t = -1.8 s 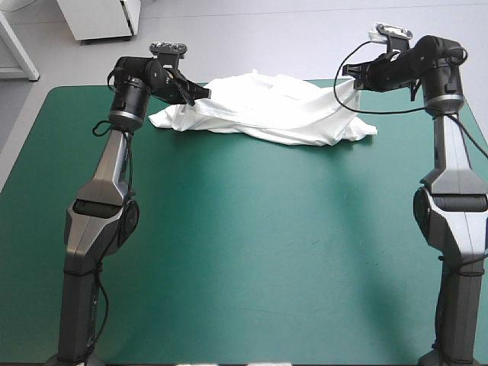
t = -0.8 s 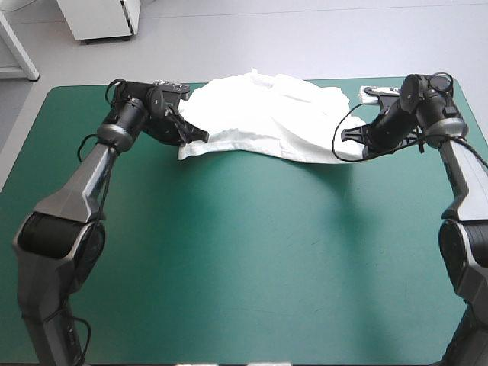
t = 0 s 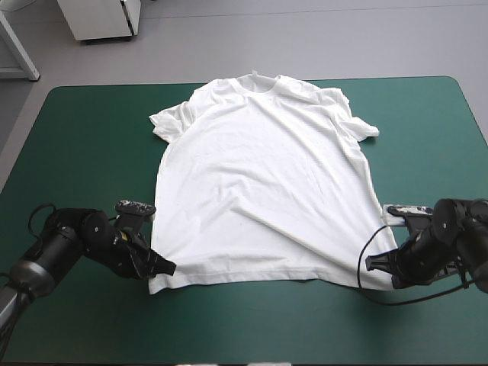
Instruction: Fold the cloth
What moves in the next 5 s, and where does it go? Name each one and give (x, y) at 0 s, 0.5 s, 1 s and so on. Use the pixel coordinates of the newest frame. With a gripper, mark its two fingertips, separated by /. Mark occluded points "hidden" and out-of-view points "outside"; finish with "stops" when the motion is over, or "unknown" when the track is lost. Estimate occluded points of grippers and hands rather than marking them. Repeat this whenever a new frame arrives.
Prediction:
white T-shirt: (265, 188) (267, 207) stops
left gripper: (149, 274)/(152, 274) (143, 325)/(146, 325) (136, 316)/(155, 316) (137, 238)/(158, 239) (141, 187)/(163, 189) (151, 187)/(171, 191) (159, 191)/(170, 193) (165, 194)/(169, 195) stops
right gripper: (393, 286)/(396, 287) (393, 324)/(396, 325) (383, 302)/(408, 307) (400, 245)/(429, 251) (411, 207)/(443, 214) (411, 207)/(442, 213) (411, 204)/(441, 210) (409, 200)/(437, 205) (376, 174)/(400, 176) (360, 172)/(382, 174) (356, 179)/(376, 182)

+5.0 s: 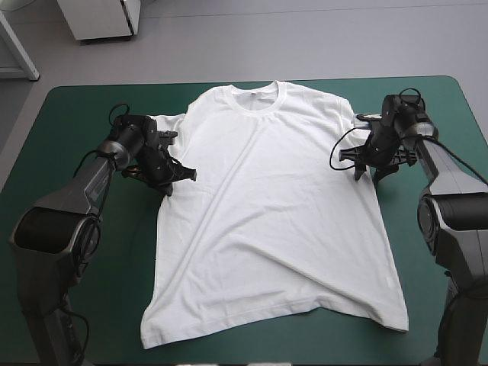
white T-shirt: (268, 207) (268, 207) (266, 170) (260, 123) (254, 116) (260, 123) (264, 73) (270, 128) (273, 154) (276, 186) (276, 207)
left gripper: (165, 194)/(169, 195) (165, 194)/(169, 195) (154, 126)/(158, 127) (132, 52)/(136, 52) (101, 25)/(106, 25) (136, 31)/(140, 31) (155, 31)/(159, 31) (176, 116)/(179, 116) (167, 177)/(170, 177) (156, 235)/(159, 235) (147, 268)/(150, 268)
right gripper: (356, 180)/(375, 183) (366, 180)/(369, 181) (375, 120)/(379, 121) (392, 58)/(396, 59) (413, 43)/(417, 44) (386, 50)/(390, 51) (372, 52)/(376, 53) (361, 121)/(364, 122) (370, 194)/(373, 195) (383, 253)/(386, 254) (391, 275)/(394, 276)

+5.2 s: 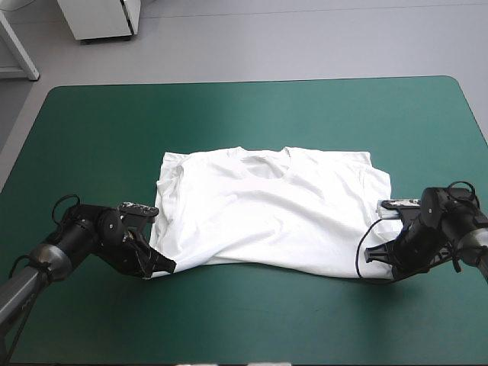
left gripper: (145, 275)/(148, 275) (143, 252)/(152, 252) (140, 230)/(156, 228) (140, 221)/(158, 219) (141, 221)/(159, 219) (142, 221)/(160, 220) (142, 221)/(160, 220) (142, 221)/(160, 220) (141, 222)/(159, 221) (139, 226)/(157, 224) (137, 237)/(156, 236)
right gripper: (392, 277)/(396, 278) (393, 255)/(405, 257) (393, 233)/(414, 237) (395, 226)/(414, 230) (397, 229)/(408, 231) (396, 231)/(399, 233) (374, 233)/(382, 235) (352, 235)/(365, 237) (346, 231)/(365, 233) (364, 217)/(387, 219) (376, 214)/(400, 216)

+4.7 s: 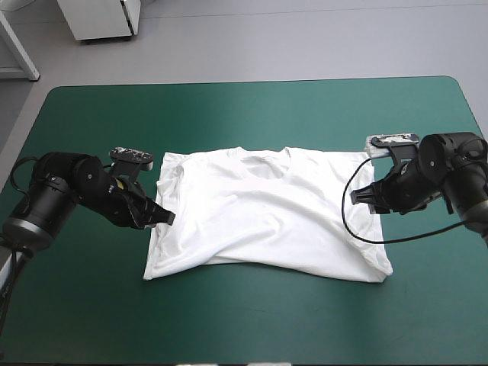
white T-shirt: (269, 211) (269, 211) (269, 211) (269, 211) (269, 211) (269, 211) (269, 211) (269, 211) (270, 207) (270, 192) (270, 178)
left gripper: (138, 227)/(156, 226) (137, 244)/(156, 244) (136, 261)/(156, 261) (138, 273)/(158, 275) (153, 270)/(167, 273) (162, 272)/(165, 273) (162, 272)/(165, 273) (162, 272)/(165, 273) (162, 258)/(166, 259) (164, 209)/(168, 209) (165, 173)/(169, 173)
right gripper: (371, 211)/(396, 213) (379, 216)/(403, 218) (386, 220)/(410, 223) (393, 224)/(416, 227) (396, 237)/(418, 239) (387, 273)/(411, 275) (376, 275)/(397, 278) (377, 276)/(388, 278) (380, 262)/(383, 263) (382, 211)/(385, 212) (374, 174)/(377, 175)

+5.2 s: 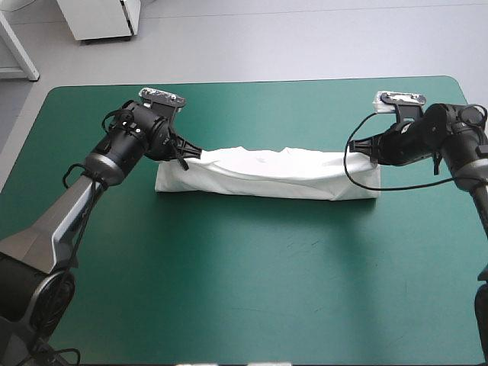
left gripper: (165, 159)/(169, 160) (167, 157)/(173, 157) (169, 154)/(178, 155) (168, 151)/(185, 152) (185, 128)/(203, 131) (235, 144)/(239, 145) (249, 166)/(253, 167) (257, 179)/(261, 179) stops
right gripper: (371, 161)/(374, 162) (361, 159)/(367, 160) (352, 158)/(360, 158) (339, 155)/(361, 156) (353, 135)/(374, 136) (361, 132)/(382, 134) (367, 131)/(387, 136) (364, 148)/(385, 155) (352, 178)/(375, 186) (353, 179)/(372, 185) (357, 180)/(361, 183)

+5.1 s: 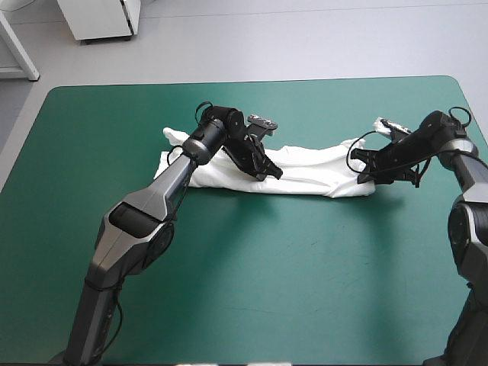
white T-shirt: (265, 169) (260, 160) (251, 152) (246, 150) (246, 149) (245, 149) (235, 153) (226, 156) (221, 159) (217, 161) (217, 162)
left gripper: (258, 179)/(262, 179) (259, 179)/(262, 179) (259, 180)/(263, 180) (256, 176)/(260, 176) (235, 150)/(239, 150) (188, 188)/(191, 188) (187, 189)/(190, 187) (185, 190)/(188, 187) (184, 198)/(186, 194) (182, 207)/(184, 203) (181, 209)/(184, 204)
right gripper: (358, 180)/(360, 182) (350, 149)/(352, 151) (324, 129)/(326, 132) (307, 126)/(310, 129) (307, 121)/(310, 124) (306, 121)/(308, 124) (272, 128)/(274, 131) (237, 135)/(239, 138) (213, 144)/(215, 147) (190, 152)/(192, 155) (179, 153)/(191, 158)

